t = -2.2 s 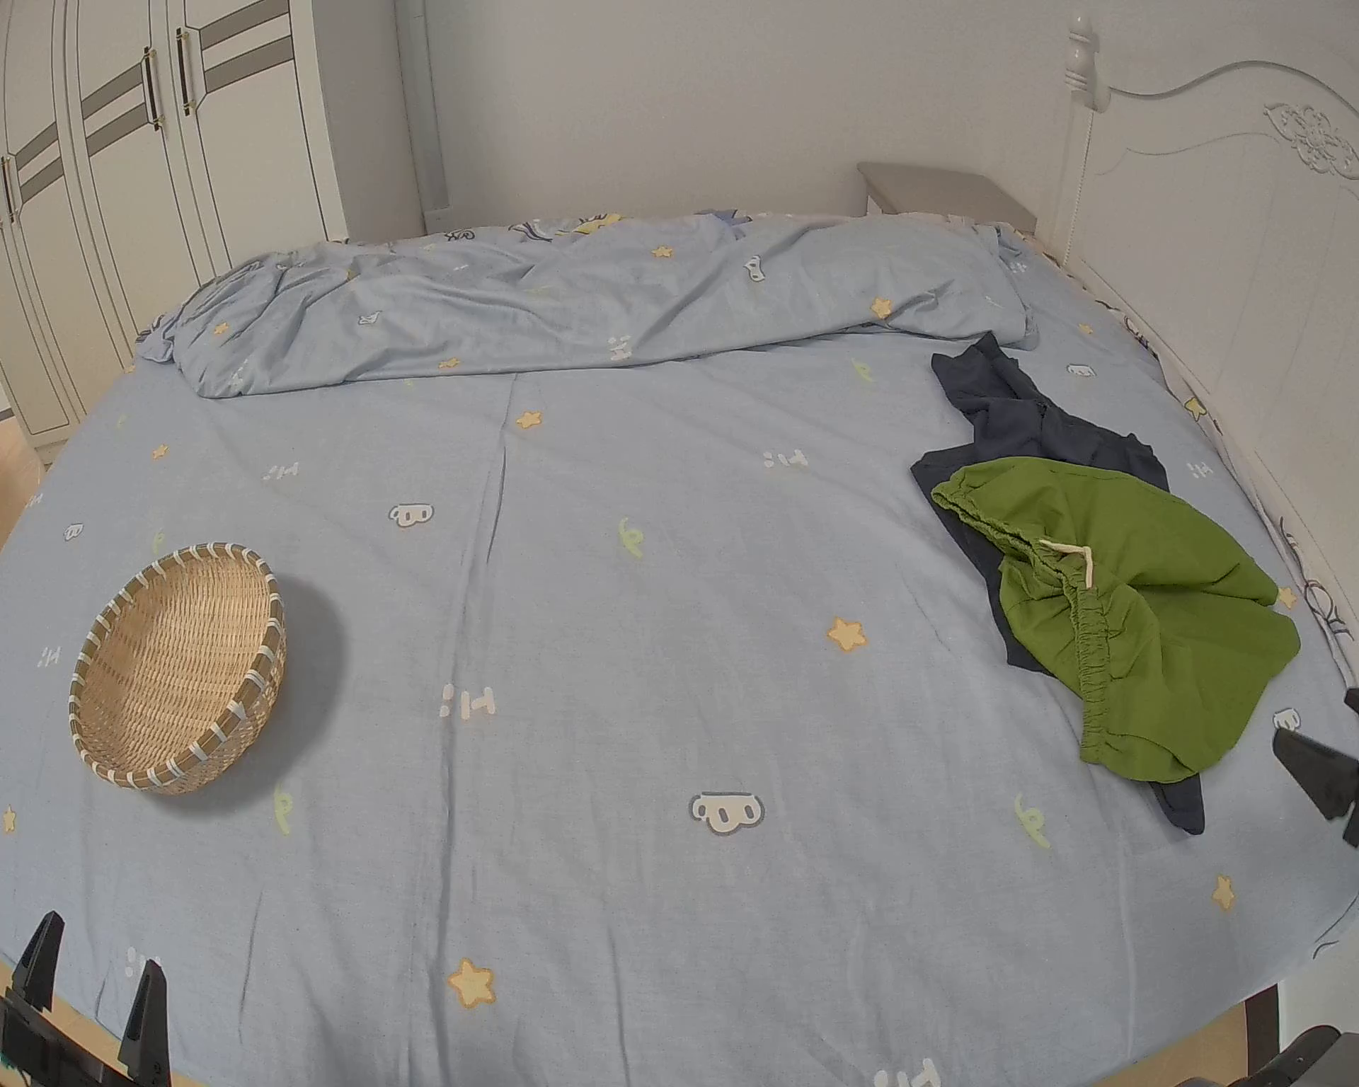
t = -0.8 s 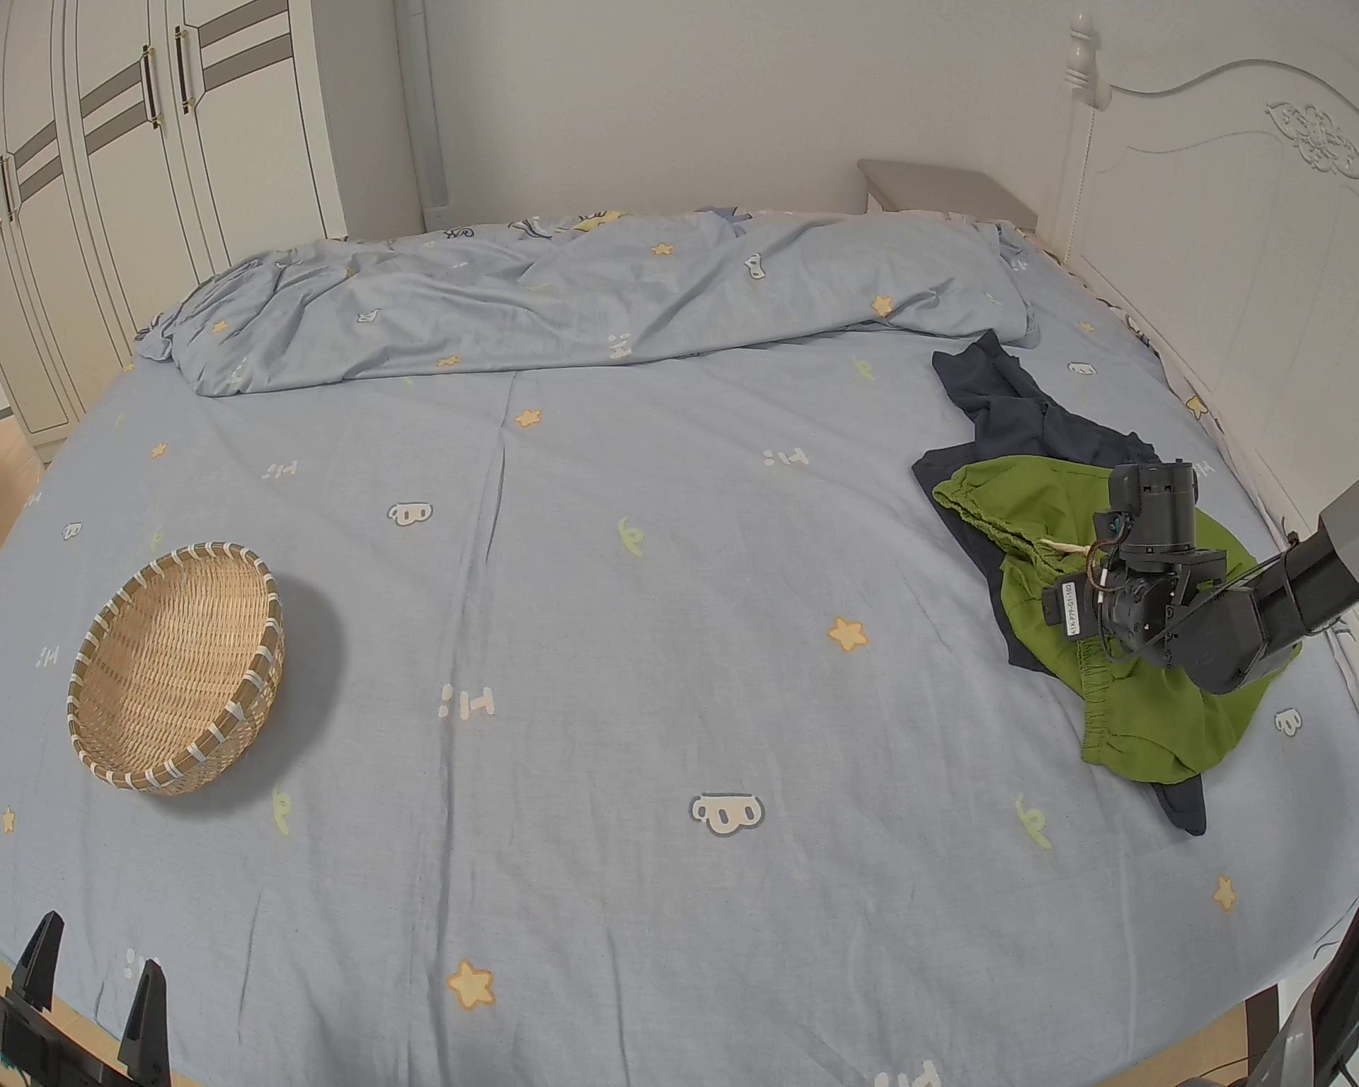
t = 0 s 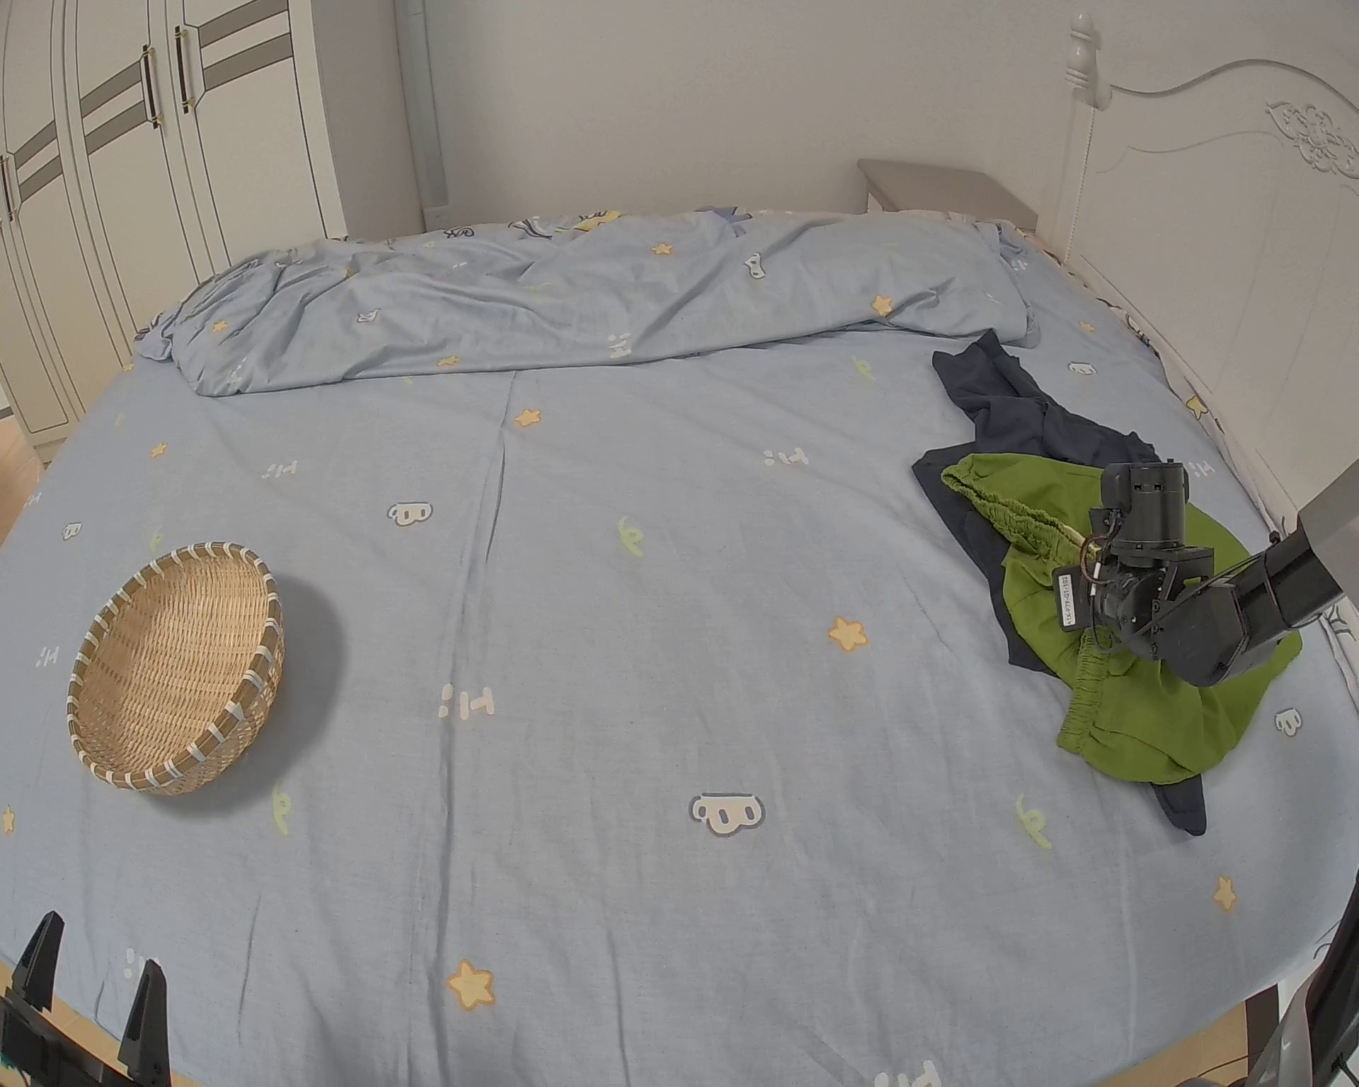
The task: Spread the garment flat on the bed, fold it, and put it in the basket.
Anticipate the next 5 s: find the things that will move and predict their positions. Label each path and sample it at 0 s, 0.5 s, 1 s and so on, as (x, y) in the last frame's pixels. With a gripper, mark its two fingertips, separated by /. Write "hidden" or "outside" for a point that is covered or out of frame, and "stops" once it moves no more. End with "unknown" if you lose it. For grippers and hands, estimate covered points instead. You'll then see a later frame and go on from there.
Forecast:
green shorts: (1130, 605) (1121, 607) (1119, 624) (1016, 660) (910, 679) (799, 722) (779, 743) (760, 764) (752, 773) stops
robot's left gripper: (60, 911)/(157, 962) (60, 911)/(157, 962) (60, 911)/(157, 962) (60, 911)/(157, 962) (60, 911)/(157, 962) (60, 911)/(157, 962) (60, 911)/(157, 962) (44, 898)/(136, 950) (39, 778)/(87, 839) (355, 910)/(410, 942) (427, 927)/(491, 952)
robot's right gripper: (1089, 571)/(1103, 568) (1068, 561)/(1078, 559) (980, 559)/(991, 558) (822, 543)/(837, 542) (663, 485)/(681, 485) (542, 536)/(562, 536) (478, 664)/(621, 641) (556, 596)/(710, 585) (805, 624)/(936, 619) (1047, 685)/(1135, 696) (1079, 687)/(1161, 700)

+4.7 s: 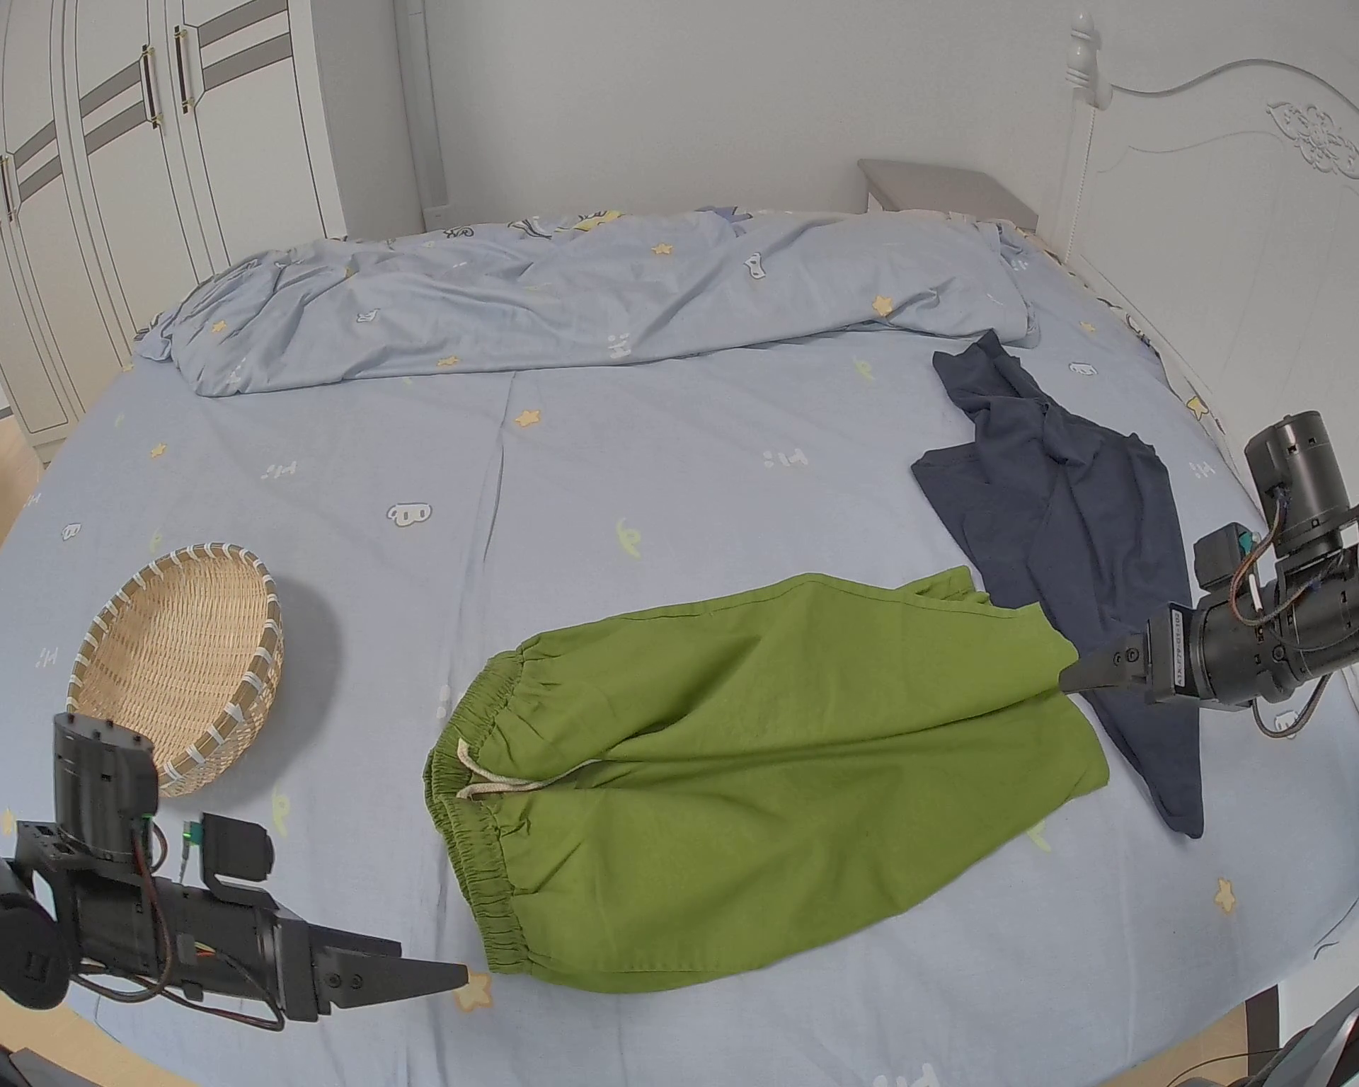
green shorts: (752, 773) (752, 773) (752, 773) (752, 774) (754, 777) (739, 786) (716, 796) (711, 792) stops
robot's left gripper: (398, 941)/(460, 971) (448, 926)/(512, 948) (485, 920)/(551, 940) (505, 927)/(572, 951) (530, 949)/(538, 952) (470, 974)/(477, 976) (416, 970)/(422, 971) (407, 952)/(413, 953) (400, 936)/(406, 936) stops
robot's right gripper: (1065, 682)/(1149, 695) (1081, 690)/(1162, 702) (1071, 706)/(1153, 714) (1070, 707)/(1152, 716) (1071, 706)/(1153, 715) (1067, 726)/(1145, 737) (1074, 776)/(1130, 799) (1061, 818)/(1099, 845) (1032, 823)/(1070, 847) (1019, 814)/(1050, 839) (1016, 816)/(1035, 842)

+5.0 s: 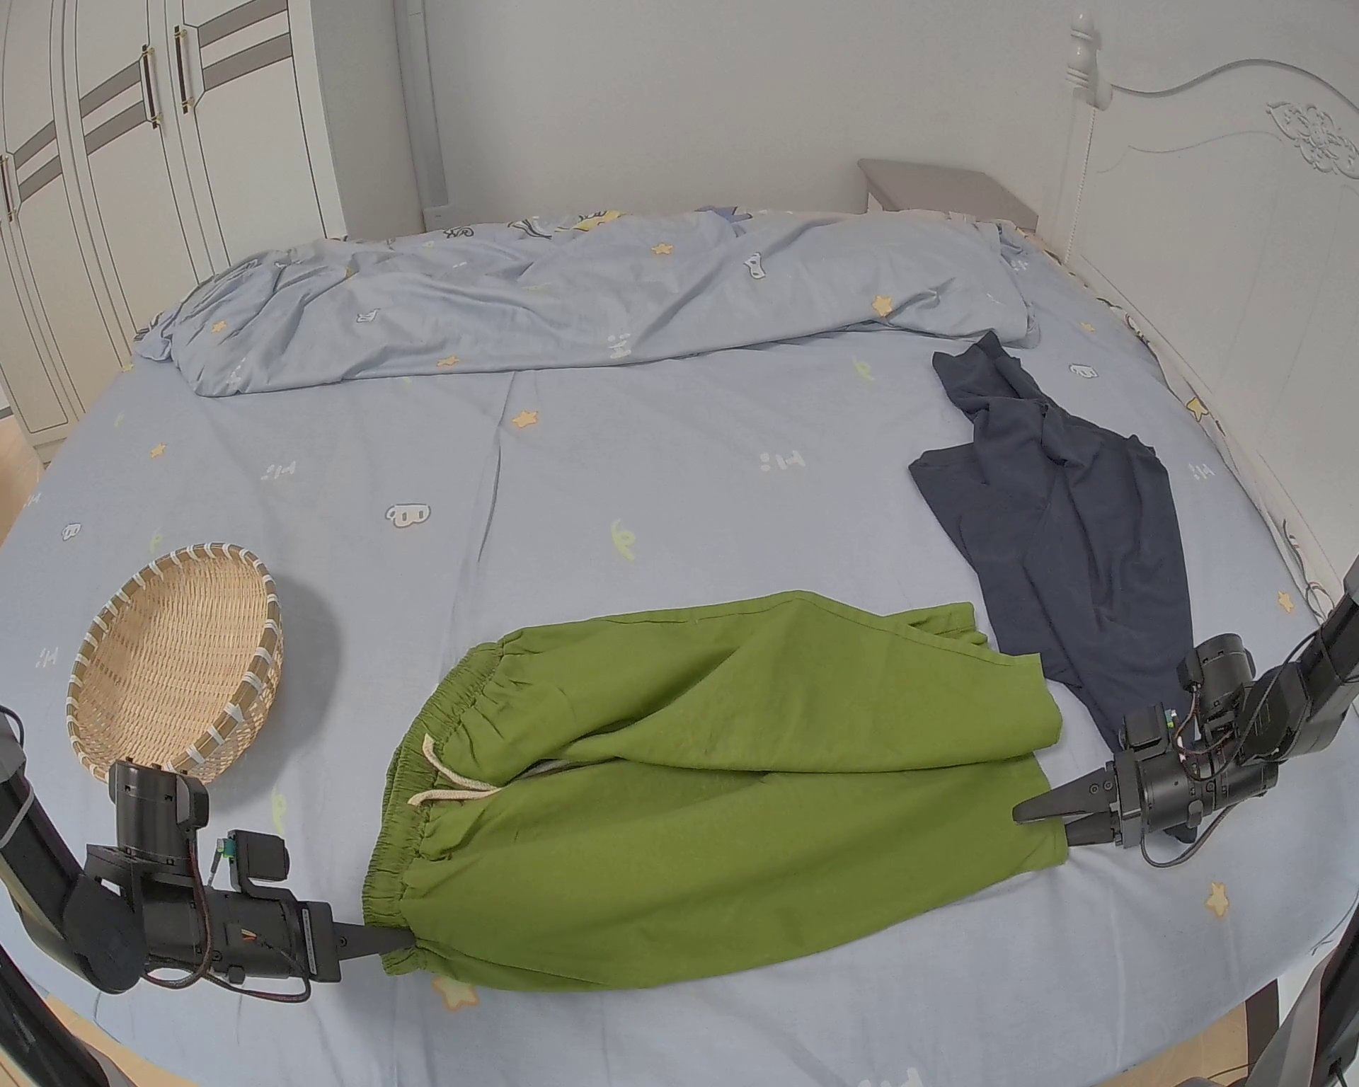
green shorts: (707, 788) (710, 786) (709, 789) (696, 802) (678, 819) (669, 832) (670, 842) stops
robot's left gripper: (403, 934)/(409, 934) (398, 927)/(404, 927) (377, 909)/(382, 909) (347, 920)/(353, 919) (312, 926)/(317, 926) (314, 947)/(320, 947) (327, 968)/(333, 968) (311, 976)/(370, 977) (266, 855)/(318, 837) (278, 634)/(340, 590) (392, 639)/(468, 605)
robot's right gripper: (1016, 816)/(1035, 842) (1029, 840)/(1031, 843) (1040, 866)/(1042, 867) (1018, 878)/(1021, 878) (1011, 924)/(1016, 922) (1014, 943)/(1020, 940) (1010, 963)/(1015, 961) (973, 983)/(1032, 957) (1000, 894)/(1061, 875) (1054, 716)/(1113, 719) (1044, 705)/(1106, 710)

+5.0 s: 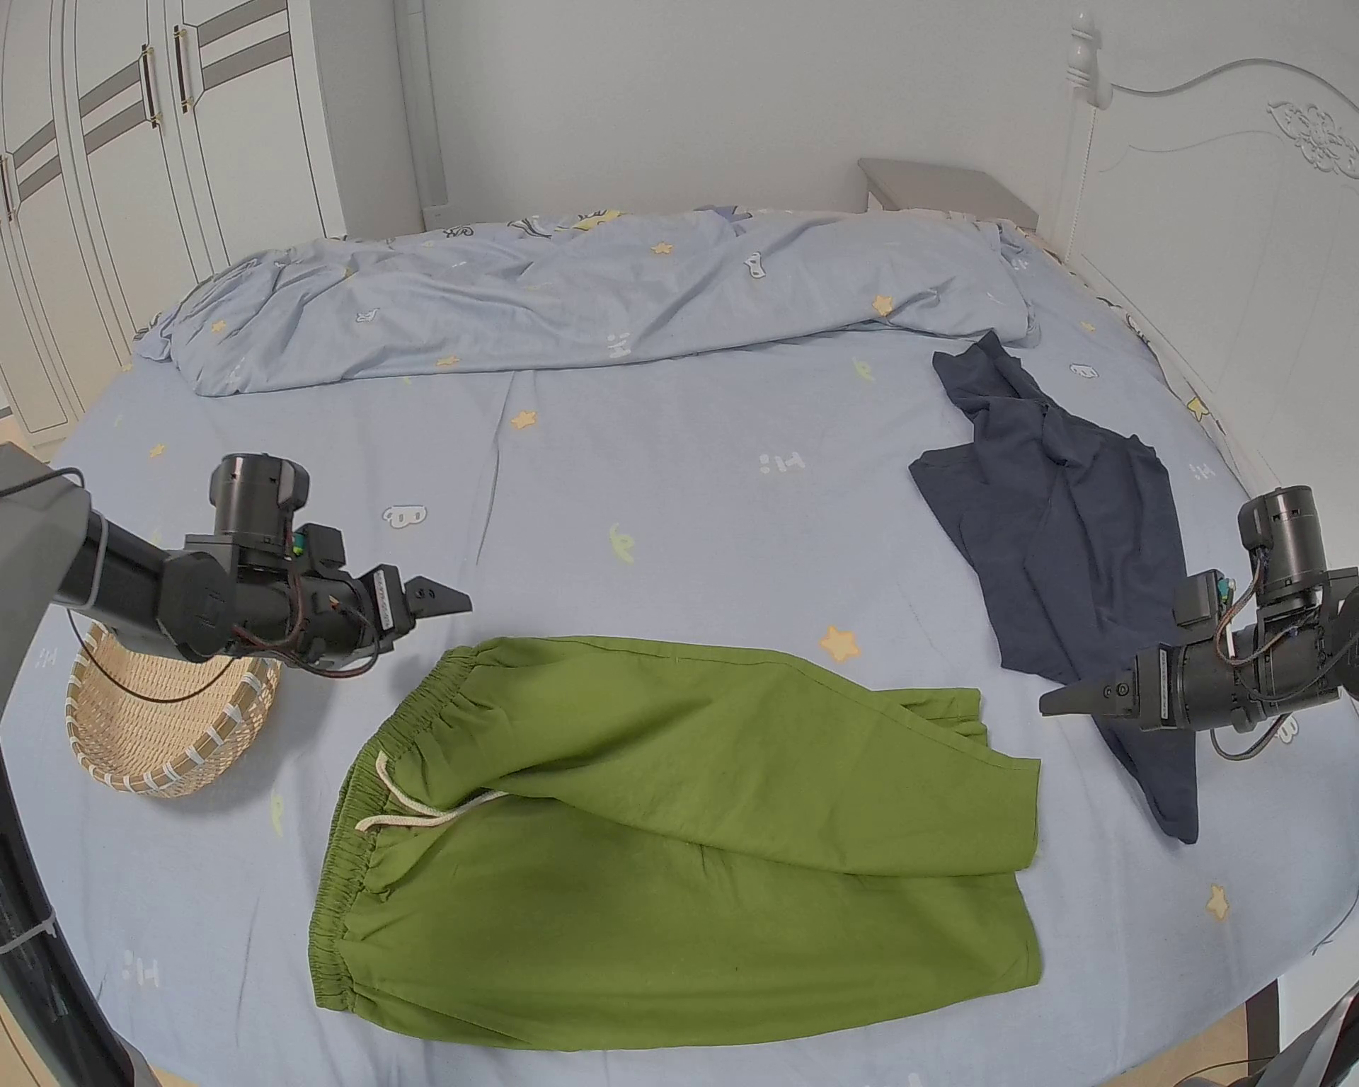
green shorts: (671, 845) (671, 845) (660, 836) stops
robot's left gripper: (392, 639)/(468, 605) (439, 677)/(497, 655) (437, 643)/(445, 639) (424, 642)/(431, 638) (420, 637)/(427, 634) (417, 635)/(424, 632) (417, 635)/(424, 632) (415, 636)/(422, 633) (406, 641)/(413, 638) (389, 676)/(462, 652) (391, 678)/(468, 653)
robot's right gripper: (1044, 705)/(1106, 710) (1034, 716)/(1097, 720) (1032, 719)/(1095, 724) (1031, 722)/(1094, 727) (1013, 734)/(1076, 739) (952, 751)/(1015, 760) (966, 775)/(992, 779) (997, 754)/(1001, 754) (1005, 728)/(1009, 729) stops

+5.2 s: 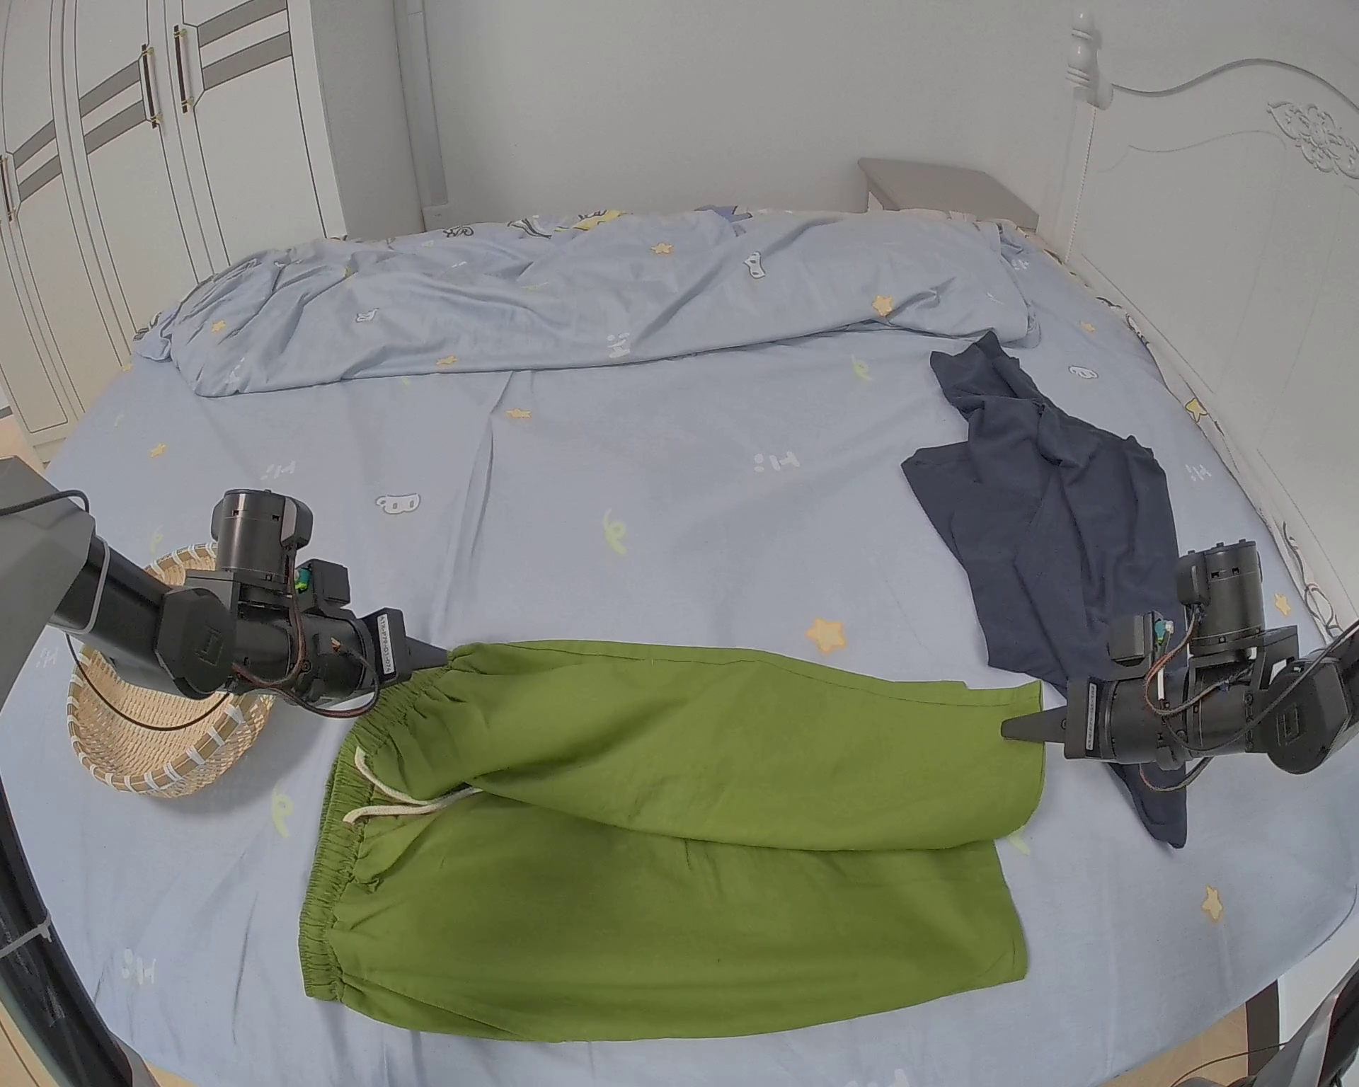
green shorts: (656, 832) (654, 827) (656, 803) (663, 766) (660, 745) (658, 738) (658, 736) (659, 751) (660, 769) stops
robot's left gripper: (415, 667)/(445, 657) (417, 655)/(422, 653) (373, 601)/(379, 599) (344, 563)/(349, 560) (330, 563)/(335, 560) (329, 569)/(334, 567) (328, 570)/(332, 568) (331, 575)/(337, 572) (309, 572)/(380, 540) (300, 605)/(372, 561) (320, 889)/(379, 851)
robot's right gripper: (1005, 728)/(1010, 729) (1006, 729)/(1010, 729) (1013, 690)/(1018, 690) (983, 549)/(989, 549) (916, 485)/(922, 484) (897, 459)/(903, 458) (888, 443)/(894, 443) (875, 463)/(882, 462) (835, 474)/(922, 466) (905, 523)/(996, 523) (1014, 685)/(1106, 681)

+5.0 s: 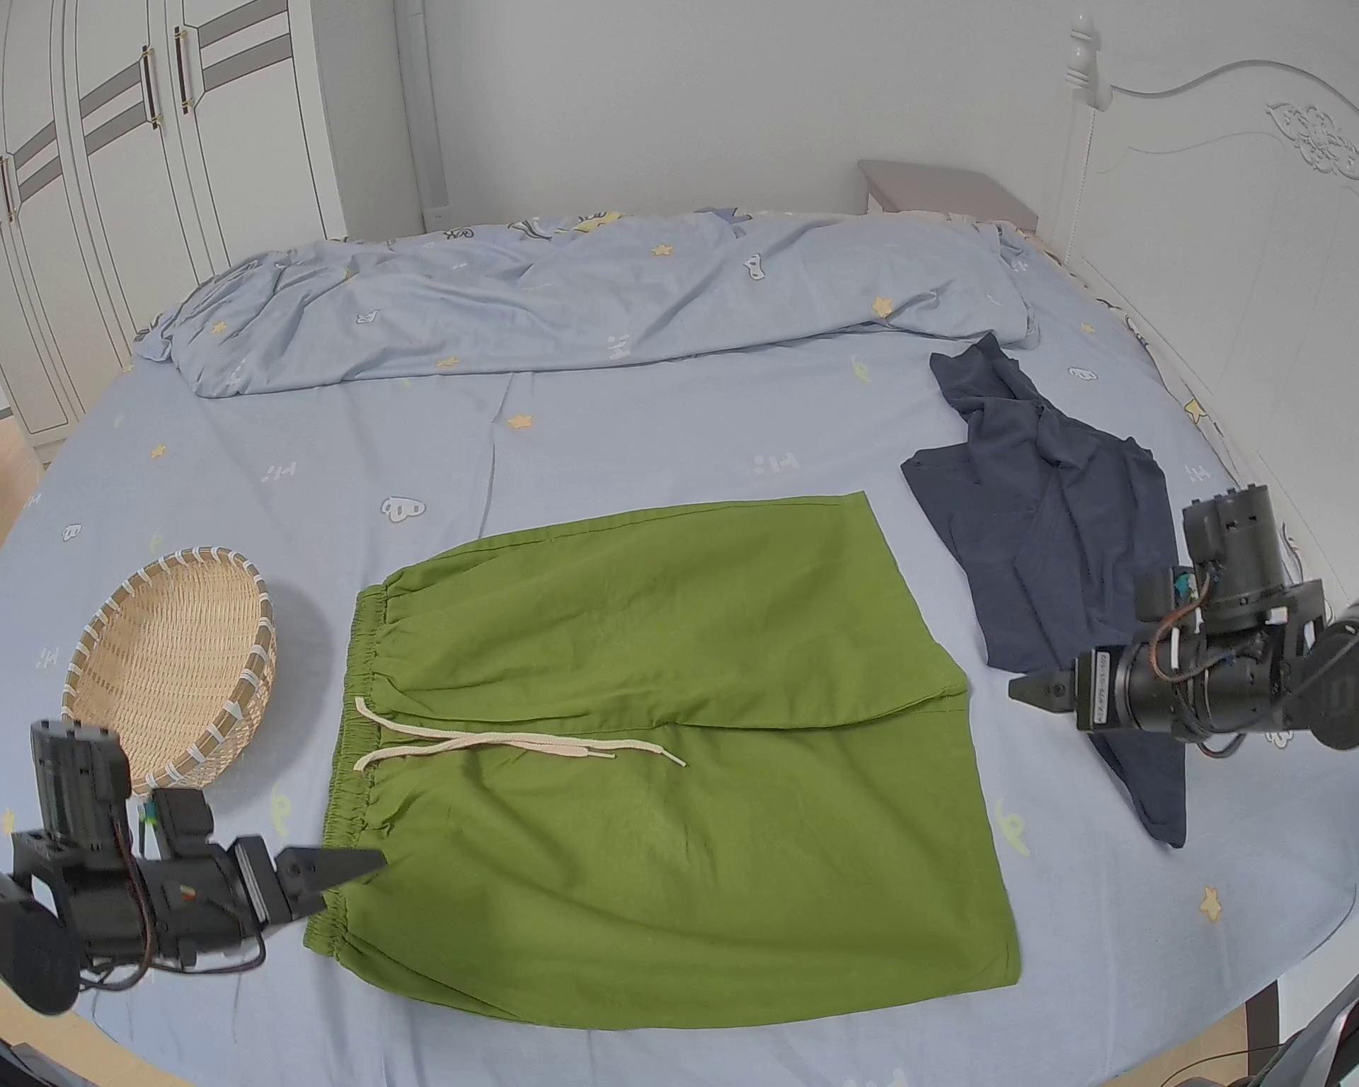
robot's left gripper: (320, 889)/(379, 851) (340, 982)/(405, 959) (332, 961)/(392, 930) (324, 936)/(381, 900) (340, 920)/(345, 917) (298, 928)/(304, 926) stops
robot's right gripper: (1014, 685)/(1106, 681) (1044, 710)/(1134, 704) (1047, 711)/(1137, 706) (1048, 712)/(1137, 707) (1049, 713)/(1139, 708) (1031, 797)/(1097, 803) (986, 917)/(1041, 915) (951, 962)/(1008, 952) (933, 985)/(992, 972) (919, 989)/(975, 972) (996, 992)/(1000, 991)

